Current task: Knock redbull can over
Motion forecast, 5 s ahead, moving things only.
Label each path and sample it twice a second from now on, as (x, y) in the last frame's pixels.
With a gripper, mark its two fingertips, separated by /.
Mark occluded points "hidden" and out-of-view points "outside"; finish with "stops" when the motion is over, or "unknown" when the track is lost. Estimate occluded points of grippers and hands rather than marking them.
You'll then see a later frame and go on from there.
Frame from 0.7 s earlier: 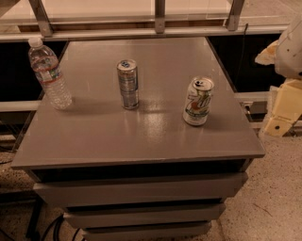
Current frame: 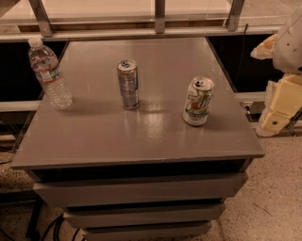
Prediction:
robot gripper: (262, 133)/(252, 55) (245, 126)/(229, 48) (225, 122)/(204, 44) (205, 121)/(183, 44) (187, 120)/(166, 47) (172, 121)/(152, 50) (159, 121)/(140, 54) (149, 119)/(134, 67) (140, 108)/(132, 82) (133, 97)/(132, 91) (129, 92)/(129, 86)

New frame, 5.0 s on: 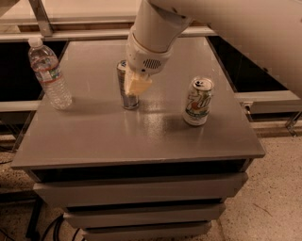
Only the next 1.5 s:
slim silver Red Bull can: (128, 85) (127, 82) (126, 78) (130, 76)
robot gripper: (129, 92)/(129, 86) (124, 85)/(124, 79) (118, 80)/(118, 75) (116, 76)/(115, 70)

